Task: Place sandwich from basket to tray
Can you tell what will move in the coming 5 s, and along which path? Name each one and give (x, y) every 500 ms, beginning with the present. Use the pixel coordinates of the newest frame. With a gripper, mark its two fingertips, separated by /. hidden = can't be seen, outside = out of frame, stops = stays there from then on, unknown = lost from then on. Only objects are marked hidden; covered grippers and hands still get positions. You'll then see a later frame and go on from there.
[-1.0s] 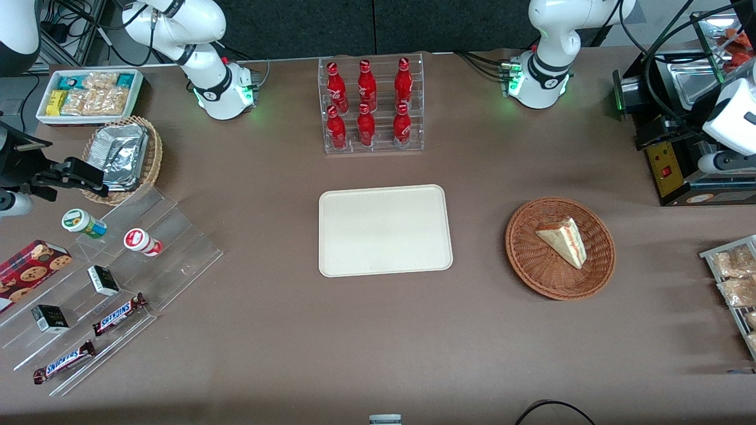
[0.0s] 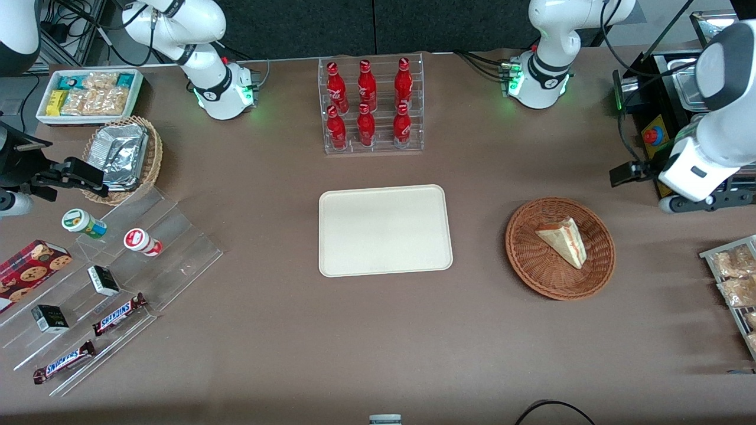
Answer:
triangular sandwich: (565, 241) (565, 241) (565, 241) (565, 241) (565, 241) (566, 242) (567, 246) (507, 242) (442, 234) (400, 227) (392, 227)
gripper: (614, 183)/(657, 177) (588, 214)/(623, 201) (570, 235)/(595, 215) (562, 239)/(585, 219) (556, 240)/(579, 221) (562, 239)/(571, 230) (570, 239)/(574, 235) (507, 229)/(512, 227) (440, 214)/(445, 213) (399, 210)/(404, 210) (388, 214)/(393, 214)

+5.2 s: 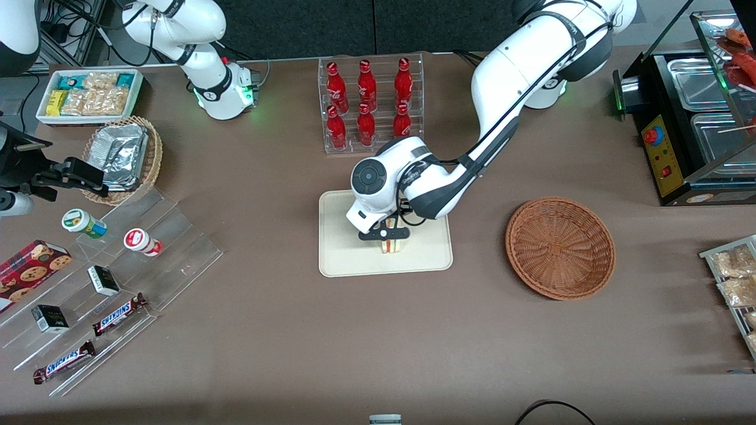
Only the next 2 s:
gripper: (388, 217)/(395, 216) (380, 221)/(407, 218) (382, 222)/(415, 216) (442, 247)/(479, 238) (504, 250)/(543, 243)

